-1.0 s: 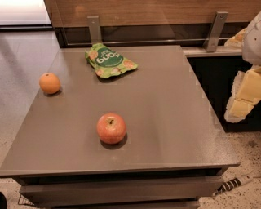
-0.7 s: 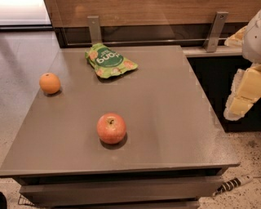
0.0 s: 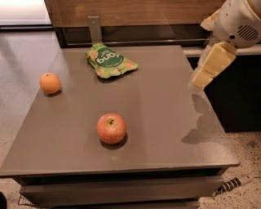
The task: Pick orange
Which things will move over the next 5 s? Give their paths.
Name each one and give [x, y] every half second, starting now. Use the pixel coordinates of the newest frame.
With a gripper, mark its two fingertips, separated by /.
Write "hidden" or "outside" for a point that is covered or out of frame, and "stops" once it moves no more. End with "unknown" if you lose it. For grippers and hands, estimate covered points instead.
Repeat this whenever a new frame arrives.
orange: [50, 83] [50, 83] [50, 83] [50, 83] [50, 83] [50, 83] [50, 83] [50, 83] [50, 83] [45, 86] [41, 84]
robot gripper: [193, 89]/[201, 25] [141, 81]/[160, 23] [112, 77]/[138, 19] [97, 77]/[127, 19] [86, 82]/[113, 29] [75, 87]/[98, 38] [63, 96]/[85, 51] [46, 103]/[67, 61] [36, 106]/[56, 66] [33, 97]/[44, 75] [31, 92]/[39, 76]

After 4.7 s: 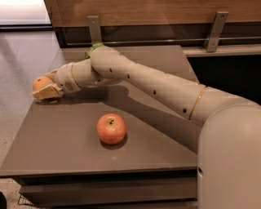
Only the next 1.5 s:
orange: [43, 87] [40, 83] [38, 79] [36, 76]
robot gripper: [33, 95]/[40, 78] [30, 91]/[38, 74] [27, 87]/[36, 70] [25, 84]/[35, 67]

